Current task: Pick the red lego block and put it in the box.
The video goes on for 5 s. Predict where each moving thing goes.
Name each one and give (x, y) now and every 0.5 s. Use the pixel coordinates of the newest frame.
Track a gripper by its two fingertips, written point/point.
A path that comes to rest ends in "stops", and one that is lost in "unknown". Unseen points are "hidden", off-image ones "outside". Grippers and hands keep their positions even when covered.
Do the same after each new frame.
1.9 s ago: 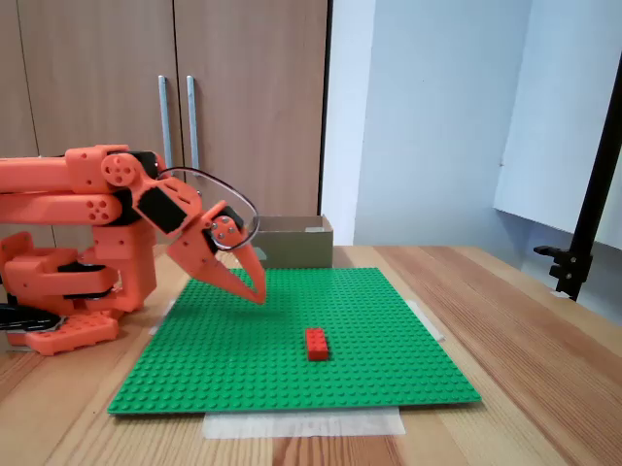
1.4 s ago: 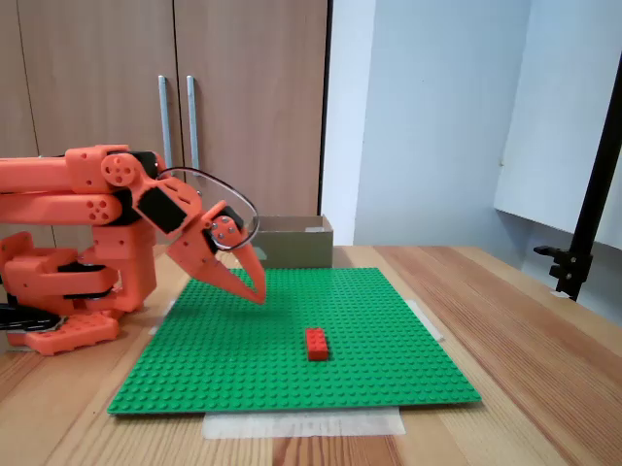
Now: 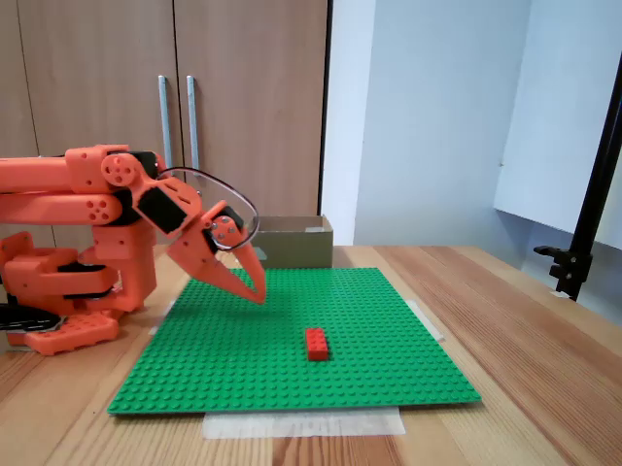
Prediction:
gripper: (251, 325)/(251, 325) (257, 305)/(257, 305) (278, 275)/(278, 275) (306, 275)/(307, 275) (297, 299)/(324, 297) (288, 330)/(336, 330) (296, 346)/(346, 343) (300, 349)/(352, 344) (306, 350)/(353, 345) (306, 353)/(341, 349) (306, 353)/(336, 349)

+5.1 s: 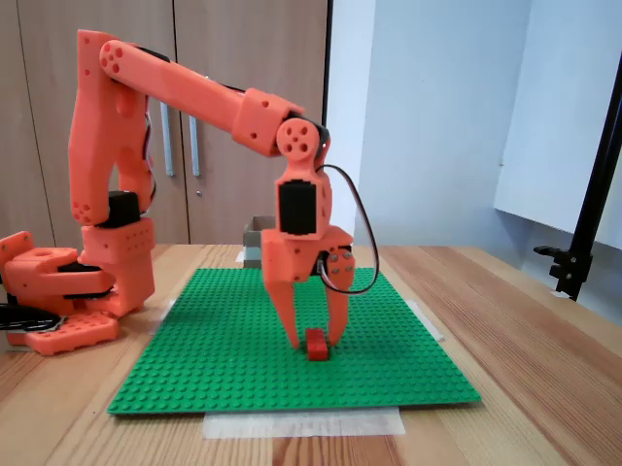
red lego block: (317, 344) (317, 344) (317, 344) (316, 344) (316, 344) (317, 335) (326, 298) (336, 240) (323, 212) (300, 198) (290, 204)
gripper: (305, 353)/(334, 350) (308, 356)/(335, 353) (311, 359)/(337, 355) (312, 356)/(335, 353) (311, 354)/(328, 353) (306, 349)/(322, 348) (329, 310)/(345, 307) (330, 255)/(344, 252) (328, 214)/(338, 210) (301, 200)/(310, 196) (287, 209)/(295, 205)

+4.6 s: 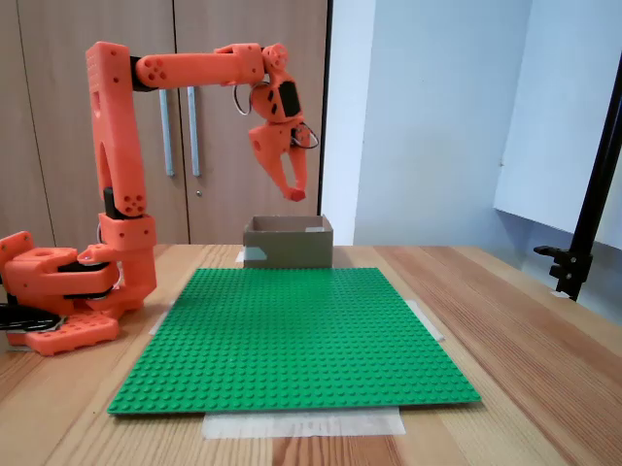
red lego block: (295, 195) (289, 206) (290, 209) hidden hidden hidden hidden hidden hidden hidden hidden
gripper: (294, 201)/(303, 197) (286, 211)/(294, 208) (287, 215)/(295, 211) (287, 215)/(298, 210) (290, 203)/(293, 201) (288, 209)/(288, 209) (284, 240)/(284, 240) (270, 273)/(270, 273) (282, 260)/(282, 260) (279, 276)/(279, 275) (273, 299)/(273, 299)

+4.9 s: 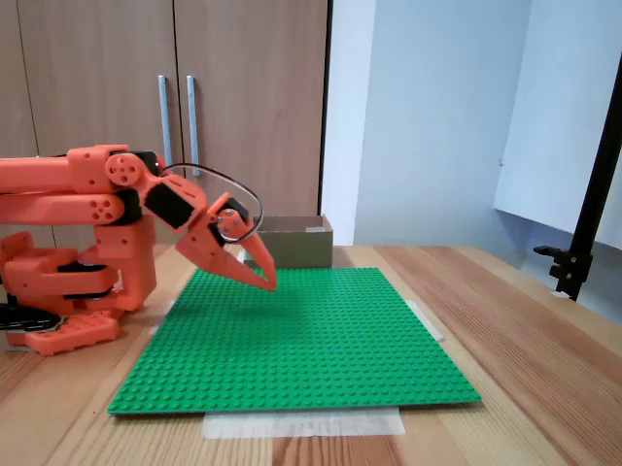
gripper: (274, 295)/(274, 295) (267, 310)/(267, 310) (265, 314)/(265, 314) stops

